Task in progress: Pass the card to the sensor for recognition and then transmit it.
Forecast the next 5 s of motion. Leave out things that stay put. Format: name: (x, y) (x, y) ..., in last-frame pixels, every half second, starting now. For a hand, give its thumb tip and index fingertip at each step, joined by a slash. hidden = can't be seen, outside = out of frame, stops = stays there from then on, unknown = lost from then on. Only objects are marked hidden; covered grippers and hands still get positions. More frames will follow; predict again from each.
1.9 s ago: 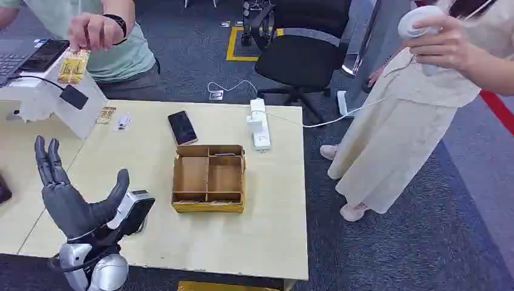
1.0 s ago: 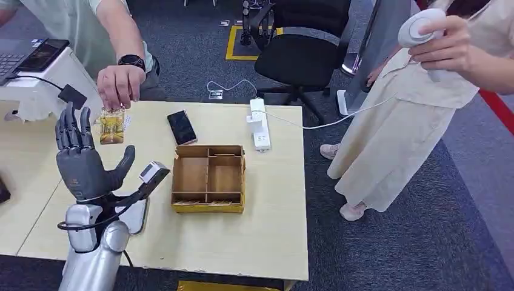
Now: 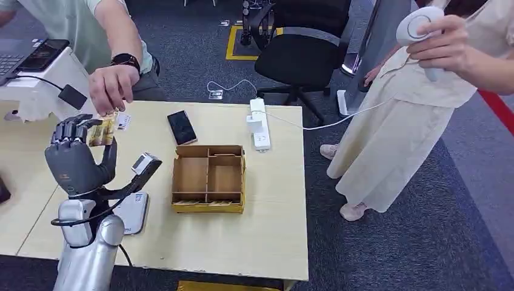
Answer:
yellow picture card: (102, 131) (97, 130) (96, 137) (114, 151) (108, 157) (110, 171) (113, 184) (113, 195) (113, 204) (116, 210) (117, 214)
divided cardboard box: (209, 178) (209, 178) (209, 179) (211, 185) (206, 192) (213, 193) (218, 191) stops
yellow picture card: (190, 203) (190, 203) (190, 204) (190, 211) (189, 222) (194, 221) (197, 218) stops
yellow picture card: (222, 203) (222, 203) (223, 204) (224, 210) (225, 213) (230, 217) stops
white VR controller: (422, 37) (428, 36) (443, 39) (461, 54) (467, 77) (477, 96) (466, 104) (439, 105) (415, 109) (399, 123) (387, 132)
five-fingered robot hand: (113, 137)/(101, 121) (106, 132)/(99, 124) (95, 135)/(91, 130) (99, 151)/(96, 144) (94, 157)/(90, 149) (98, 170)/(94, 162) (102, 183)/(99, 175) (103, 192)/(99, 185) (103, 201)/(100, 194) (107, 206)/(104, 197) (108, 209)/(106, 200)
seated person's hand with wristwatch: (107, 109)/(103, 115) (125, 112)/(125, 119) (163, 135)/(183, 142) (177, 155)/(196, 157) (165, 169)/(186, 164) (169, 167)/(188, 155) (160, 144)/(173, 134) (133, 115)/(139, 115) (112, 91)/(114, 98) (120, 88)/(123, 94) (125, 86)/(128, 92)
standing person's right hand (as seen in image): (438, 15)/(418, 31) (441, 17)/(419, 32) (451, 24)/(425, 42) (461, 33)/(436, 60) (463, 59)/(443, 85) (473, 79)/(452, 103) (463, 87)/(442, 109) (434, 90)/(418, 112) (409, 94)/(396, 117) (395, 108)/(385, 132) (383, 118)/(375, 141)

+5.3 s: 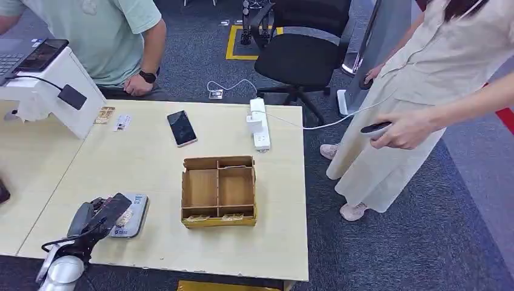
yellow picture card: (116, 215) (116, 214) (118, 213) (108, 188) (90, 147) (96, 132) (101, 116) stops
white VR controller: (383, 133) (406, 106) (422, 72) (407, 41) (372, 34) (357, 31) (343, 29) (371, 35) (410, 45) (462, 65) (494, 74)
five-fingered robot hand: (108, 210)/(106, 200) (112, 208)/(110, 198) (113, 205)/(111, 196) (98, 183)/(94, 174) (81, 147)/(75, 138) (92, 131)/(83, 123) (102, 116)/(90, 108) (107, 118)/(82, 96) (110, 124)/(71, 84) (97, 134)/(47, 86) (77, 152)/(23, 109)
seated person's hand with wristwatch: (124, 86)/(128, 92) (126, 87)/(129, 93) (126, 87)/(129, 93) (115, 78)/(119, 84) (103, 73)/(108, 79) (107, 89)/(112, 95) (112, 105)/(116, 111) (108, 109)/(113, 115) (103, 110)/(108, 117) stops
standing person's right hand (as seen in image): (377, 120)/(371, 142) (403, 92)/(389, 116) (425, 55)/(402, 82) (415, 20)/(387, 48) (377, 9)/(353, 37) (363, 7)/(339, 33) (349, 5)/(325, 30) (381, 13)/(356, 35) (426, 24)/(398, 43) (481, 48)/(456, 64) (510, 60)/(492, 73)

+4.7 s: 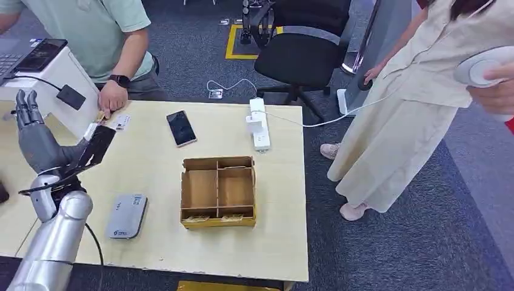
white VR controller: (487, 76) (500, 72) (493, 64) (484, 51) (494, 59) (496, 53) (484, 52) (455, 56) (434, 53) (420, 48) (418, 47)
black-faced VR controller: (365, 84) (364, 84) (361, 84) (350, 74) (345, 72) stops
five-fingered robot hand: (87, 140)/(34, 91) (70, 160)/(15, 121) (88, 187)/(50, 142) (110, 195)/(81, 149) (116, 208)/(94, 162) (118, 223)/(96, 176) (126, 233)/(105, 186) (146, 237)/(130, 190) (170, 244)/(159, 196) (187, 246)/(181, 198) (200, 238)/(199, 191)
standing person's right hand (as seen in image): (506, 61)/(483, 76) (512, 59)/(497, 71) (506, 48)/(481, 63) (494, 35)/(467, 52) (506, 47)/(484, 64) (506, 42)/(482, 56) (492, 40)/(467, 53) (460, 43)/(437, 55) (437, 41)/(416, 51) (422, 34)/(403, 43) (420, 33)/(400, 43)
standing person's left hand (as seen in image): (365, 75)/(365, 84) (365, 76)/(364, 84) (361, 76)/(361, 85) (351, 67)/(350, 77) (343, 65)/(346, 74) stops

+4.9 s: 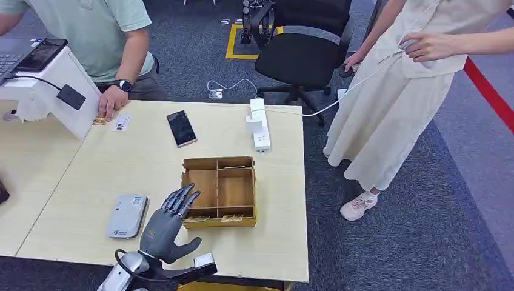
white VR controller: (417, 47) (422, 47) (420, 49) (418, 51) (421, 51) (425, 50) (428, 48) (428, 43) (429, 38) (426, 35) (411, 35)
five-fingered robot hand: (200, 239)/(199, 192) (201, 235)/(198, 189) (199, 230)/(198, 187) (196, 215)/(198, 211) (196, 221)/(196, 203) (196, 227)/(194, 194) (196, 234)/(193, 189) (198, 240)/(196, 195) (200, 246)/(199, 201) (204, 250)/(204, 205) (218, 244)/(219, 199)
standing person's right hand (as seen in image): (419, 33)/(399, 43) (425, 33)/(405, 43) (424, 35)/(406, 45) (422, 37)/(402, 47) (425, 37)/(405, 47) (428, 36)/(407, 47) (431, 35)/(409, 46) (432, 31)/(411, 41) (433, 27)/(413, 36) (431, 23)/(412, 32) (415, 23)/(397, 31)

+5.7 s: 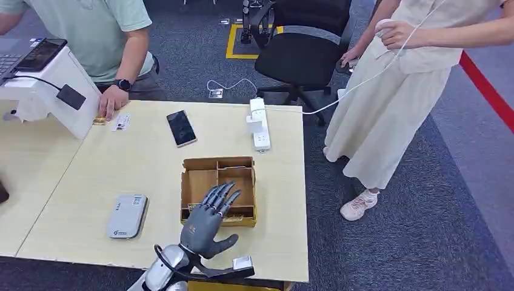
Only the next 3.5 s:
divided cardboard box: (218, 191) (218, 191) (218, 191) (214, 204) (211, 213) stops
yellow picture card: (198, 211) (198, 211) (198, 211) hidden hidden hidden (199, 240) (199, 240)
yellow picture card: (232, 218) (232, 218) (232, 218) hidden hidden hidden (225, 195) (221, 171)
white VR controller: (390, 35) (391, 35) (392, 36) (395, 31) (401, 21) (409, 11) (414, 2) hidden
five-fingered robot hand: (237, 236)/(239, 191) (237, 233)/(240, 190) (235, 223)/(238, 204) (236, 221)/(238, 216) (236, 214)/(237, 209) (232, 199)/(232, 194) (228, 182)/(227, 177) (220, 160)/(224, 156)
seated person's hand with wristwatch: (100, 112)/(102, 117) (100, 112)/(101, 117) (100, 112)/(102, 117) (100, 112)/(102, 117) (100, 112)/(102, 117) (100, 111)/(101, 117) (107, 111)/(109, 118) (143, 109)/(147, 121)
standing person's right hand (as seen in image): (392, 22)/(375, 30) (394, 22)/(377, 31) (395, 23)/(379, 32) (397, 18)/(381, 27) (403, 11)/(388, 18) (412, 5)/(397, 8) (418, 0)/(404, 1) outside

